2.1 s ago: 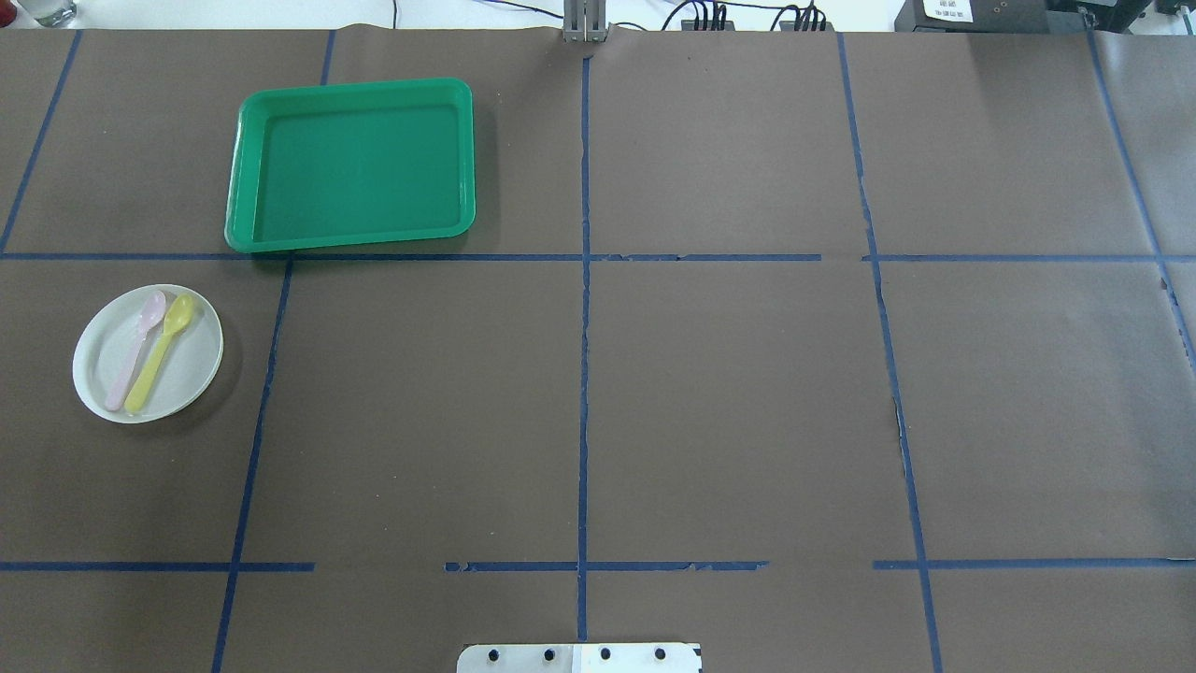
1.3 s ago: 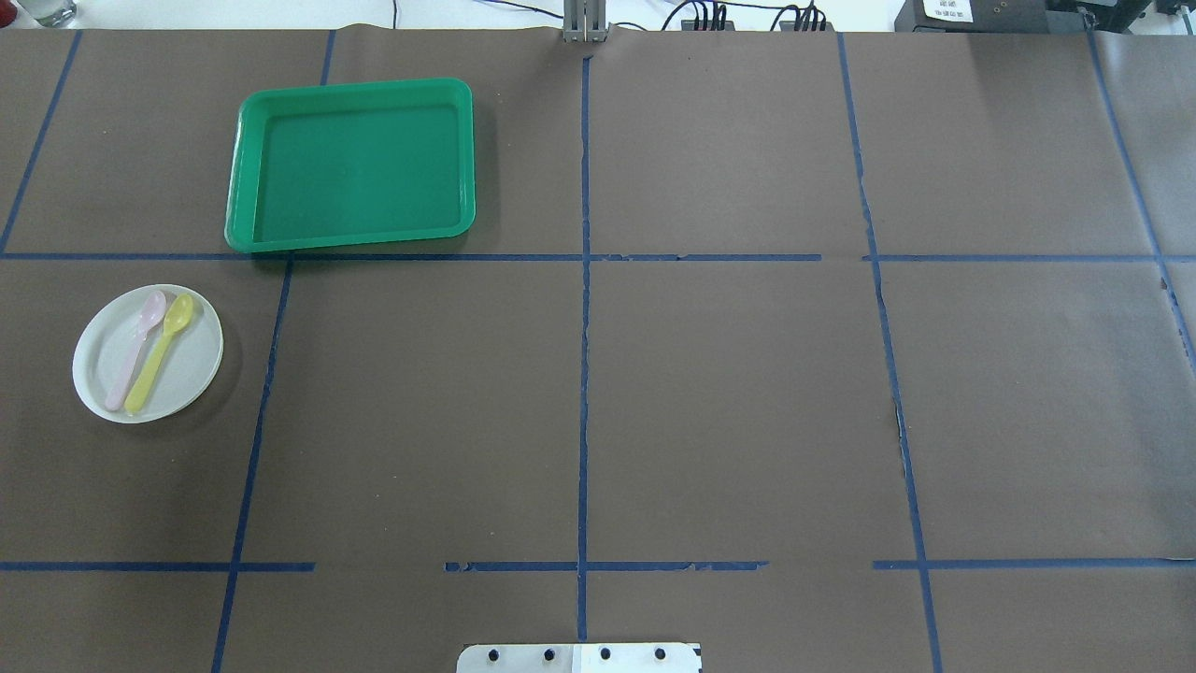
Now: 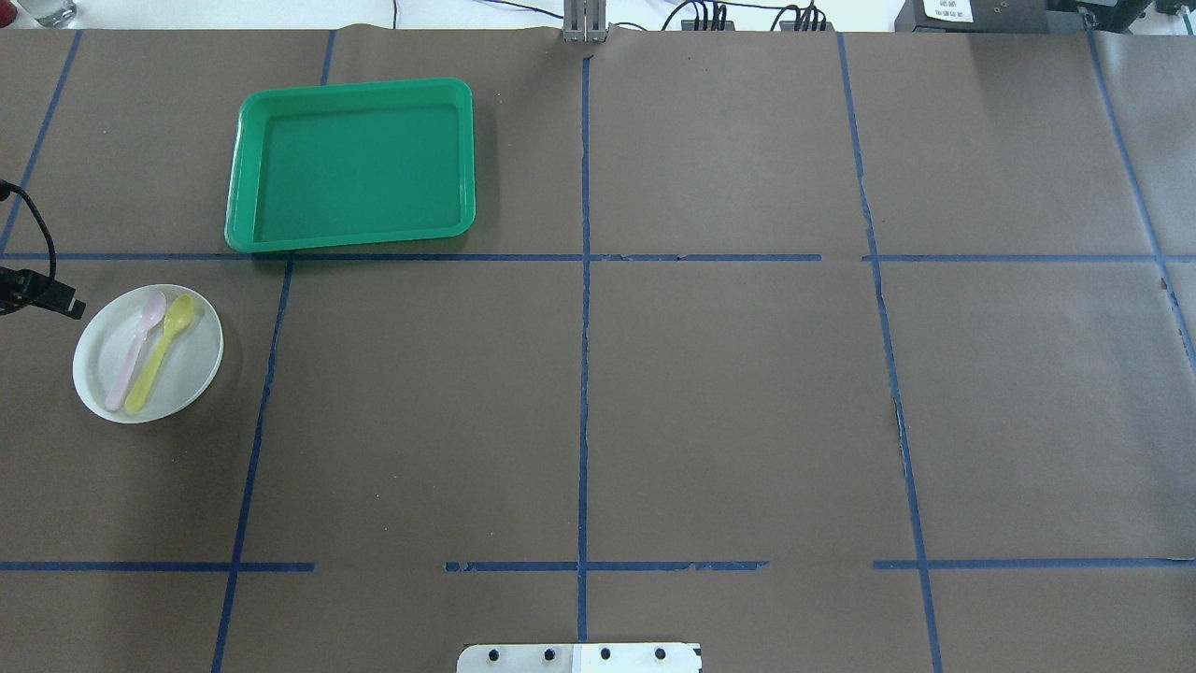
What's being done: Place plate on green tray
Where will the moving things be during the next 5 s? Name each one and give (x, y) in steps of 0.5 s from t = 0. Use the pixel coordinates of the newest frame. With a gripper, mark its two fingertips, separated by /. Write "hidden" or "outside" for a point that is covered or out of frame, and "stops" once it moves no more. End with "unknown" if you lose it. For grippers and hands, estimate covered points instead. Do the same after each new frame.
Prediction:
white round plate: (148, 353) (148, 353) (148, 353) (148, 353) (148, 353) (143, 363) (128, 367) (156, 312) (206, 238) (256, 164) (294, 150)
pink plastic spoon: (138, 344) (138, 344) (138, 344) (138, 344) (138, 344) (134, 352) (120, 355) (147, 302) (193, 234) (238, 165) (276, 153)
yellow plastic spoon: (163, 348) (163, 348) (163, 348) (163, 348) (163, 348) (161, 358) (149, 363) (174, 307) (221, 233) (268, 160) (304, 145)
black robot gripper: (84, 312)/(62, 308) (101, 332)/(81, 329) (107, 341)/(86, 337) (109, 345)/(89, 341) (103, 350)/(95, 348) (92, 352)/(86, 351) (73, 354)/(67, 352) (99, 308)/(93, 307) (146, 243)/(141, 245) (193, 179)/(188, 183) (235, 172)/(230, 176)

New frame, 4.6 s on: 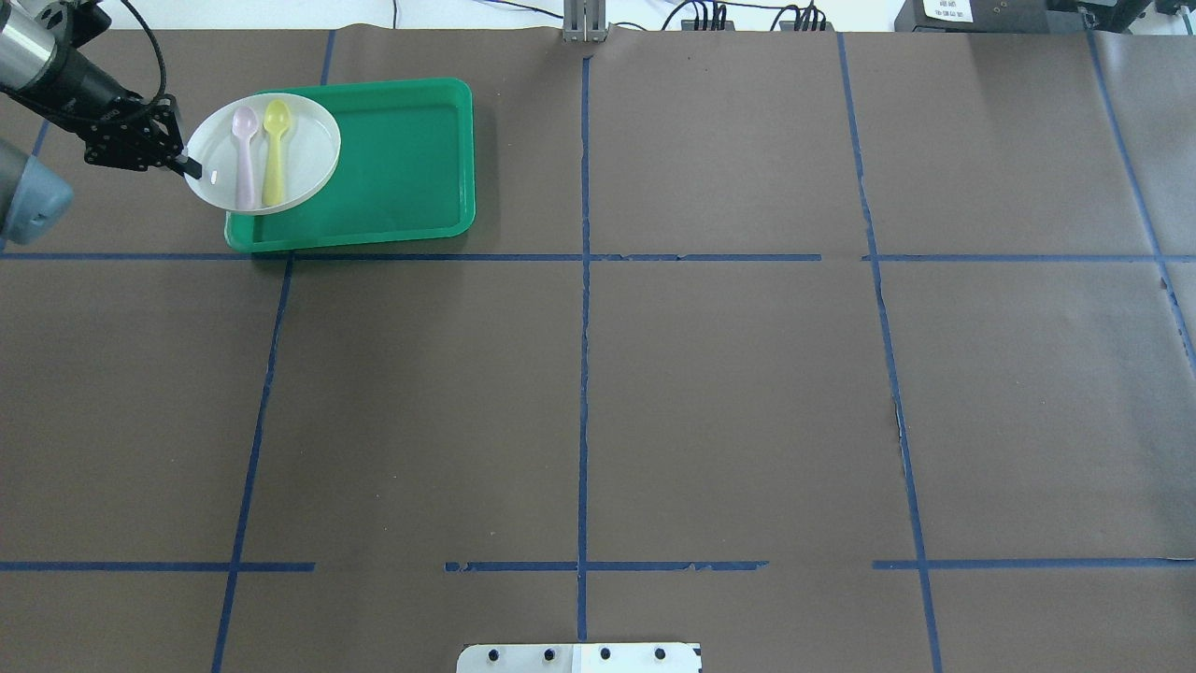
white round plate: (263, 153) (299, 150) (335, 146) (357, 166) stops
pink plastic spoon: (245, 155) (281, 152) (318, 150) (343, 167) stops
yellow plastic spoon: (275, 150) (309, 144) (344, 138) (365, 160) stops
black robot gripper: (200, 170)/(194, 174) (241, 172)/(235, 177) (282, 174)/(277, 179) (302, 168)/(275, 188) (303, 144)/(250, 181) (201, 143)/(149, 174) (99, 142)/(49, 166) (8, 170)/(0, 193) outside outside outside

